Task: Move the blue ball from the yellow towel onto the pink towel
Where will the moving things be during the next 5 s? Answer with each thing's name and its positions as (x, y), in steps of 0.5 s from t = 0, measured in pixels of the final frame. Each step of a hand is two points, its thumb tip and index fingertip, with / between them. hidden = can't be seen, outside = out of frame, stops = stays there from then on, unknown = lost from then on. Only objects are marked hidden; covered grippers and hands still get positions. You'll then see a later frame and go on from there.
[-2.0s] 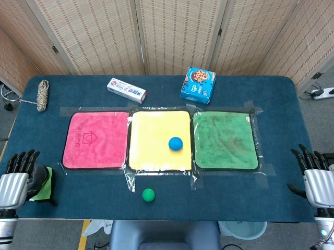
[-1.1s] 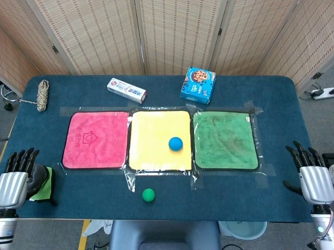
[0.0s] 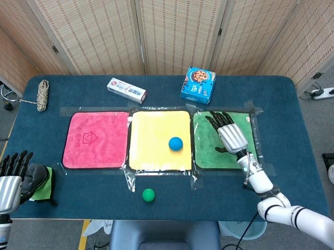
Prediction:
blue ball: (176, 144) (176, 144) (176, 144) (172, 144) (157, 143) (153, 144) stops
left robot hand: (33, 192)/(33, 153) (31, 193)/(31, 153) (31, 193)/(30, 153) (30, 194)/(29, 154) (29, 195)/(28, 155) (38, 187)/(39, 151) (69, 171)/(76, 143) (110, 158)/(125, 141) (140, 152)/(158, 141) (154, 148)/(167, 139) (157, 149)/(166, 144)
right robot hand: (215, 148)/(205, 116) (197, 145)/(185, 116) (188, 146)/(172, 119) (180, 146)/(163, 120) (164, 145)/(147, 119) (165, 141)/(146, 115) (198, 146)/(183, 116) (248, 162)/(242, 128) (269, 169)/(266, 133) stops

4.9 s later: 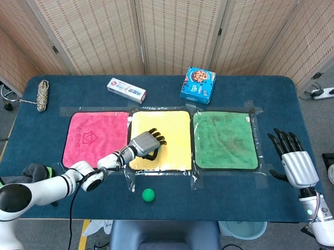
blue ball: (154, 144) hidden hidden (122, 153) (116, 158) hidden hidden hidden (117, 149) stops
left robot hand: (157, 149)/(166, 143) (156, 149)/(163, 145) (151, 149)/(155, 146) (135, 146)/(139, 141) (128, 150)/(139, 139) (130, 169)/(138, 154) (126, 170)/(138, 158) (124, 165)/(135, 156) (122, 154)/(129, 147) (116, 147)/(123, 140) (119, 156)/(127, 150)

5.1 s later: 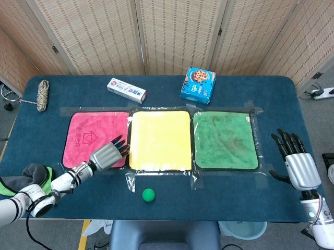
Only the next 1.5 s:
left robot hand: (121, 159)/(129, 153) (121, 160)/(127, 154) (113, 152)/(118, 146) (111, 149)/(117, 142)

